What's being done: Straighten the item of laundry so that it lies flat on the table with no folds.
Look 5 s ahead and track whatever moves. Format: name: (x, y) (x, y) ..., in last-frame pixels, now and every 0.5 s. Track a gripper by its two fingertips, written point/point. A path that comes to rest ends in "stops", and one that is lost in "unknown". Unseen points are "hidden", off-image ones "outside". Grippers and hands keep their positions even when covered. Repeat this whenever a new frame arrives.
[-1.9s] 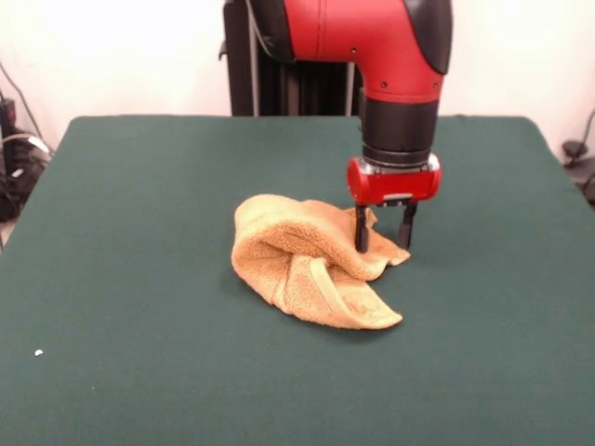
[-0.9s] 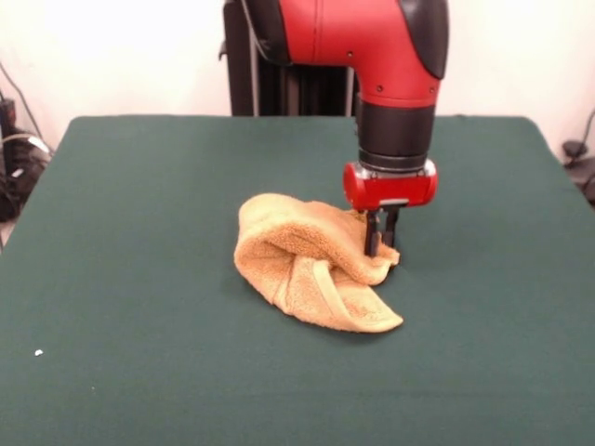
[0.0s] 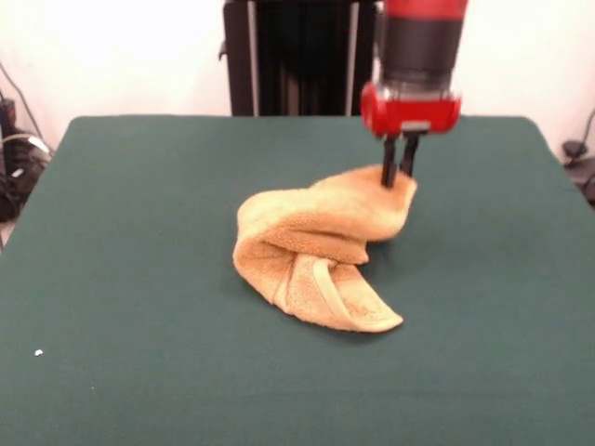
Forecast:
orange towel: (319, 247) (334, 217) (381, 181) (460, 156) (531, 134) (579, 131) (590, 149) hidden hidden hidden (488, 51)
gripper: (392, 225)/(392, 225) (397, 140)/(397, 140) (419, 76)/(419, 76) (500, 13)/(500, 13) outside outside outside outside outside outside outside

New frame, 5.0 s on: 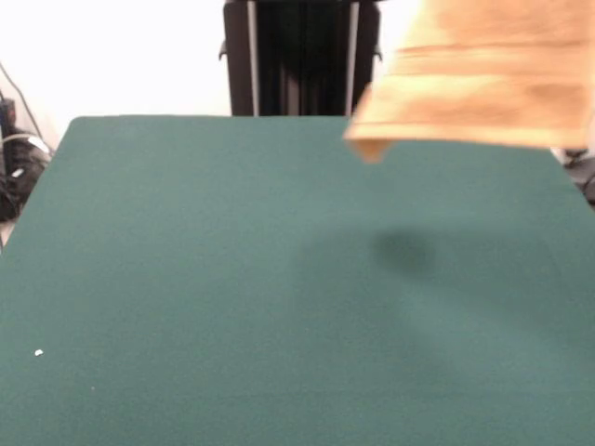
orange towel: (488, 51) (439, 90) (411, 119) (459, 116) (528, 88) (576, 93) (583, 106) (588, 142) (588, 124) (589, 129) (557, 92)

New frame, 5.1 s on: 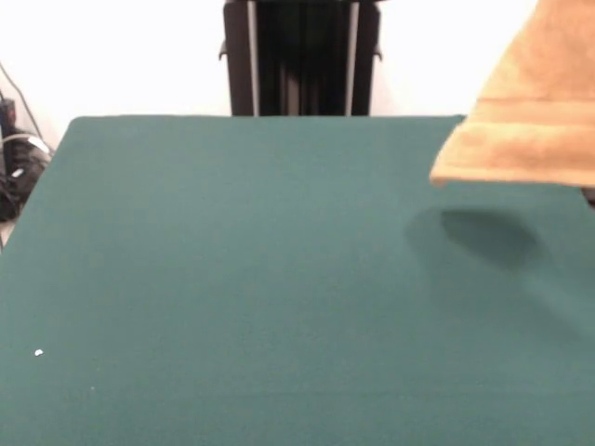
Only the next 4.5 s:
orange towel: (554, 88) (556, 150) (533, 205) (470, 183) (370, 113) (366, 101) (365, 87) (318, 94) (290, 101) (220, 122)
gripper: outside outside (570, 6)/(570, 6) outside outside outside outside outside outside outside

